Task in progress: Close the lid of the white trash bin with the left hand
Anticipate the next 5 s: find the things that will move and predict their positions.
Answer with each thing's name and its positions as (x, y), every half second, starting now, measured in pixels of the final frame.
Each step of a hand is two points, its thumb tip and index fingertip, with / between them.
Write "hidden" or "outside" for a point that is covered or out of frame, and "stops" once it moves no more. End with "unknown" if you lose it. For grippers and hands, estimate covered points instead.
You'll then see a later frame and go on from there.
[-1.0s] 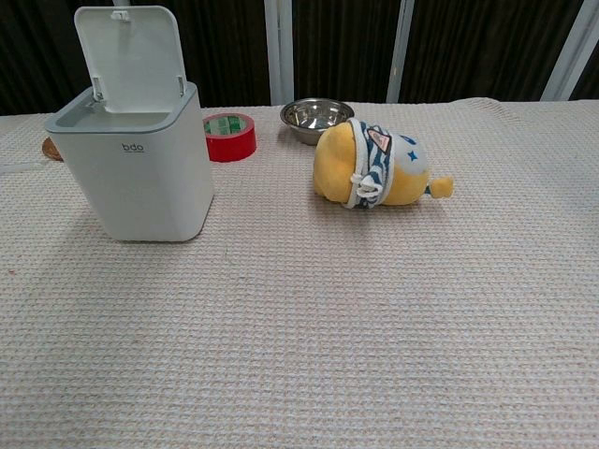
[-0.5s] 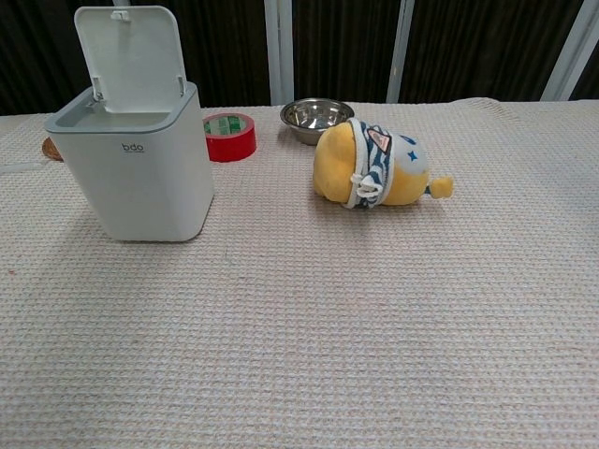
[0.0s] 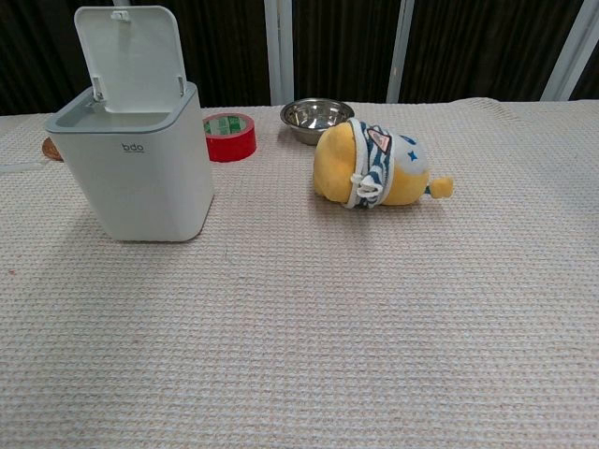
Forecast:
white trash bin lid: (132, 59) (132, 59) (132, 59) (132, 59) (127, 58) (121, 65) (118, 79) (121, 99) (123, 106) stops
left robot hand: outside outside outside (64, 5)/(105, 19) (42, 5)/(89, 21) (28, 21)/(81, 38) (35, 49)/(88, 66) (53, 82)/(104, 98) (69, 94)/(120, 109) (73, 79)/(123, 95) (32, 76)/(75, 70)

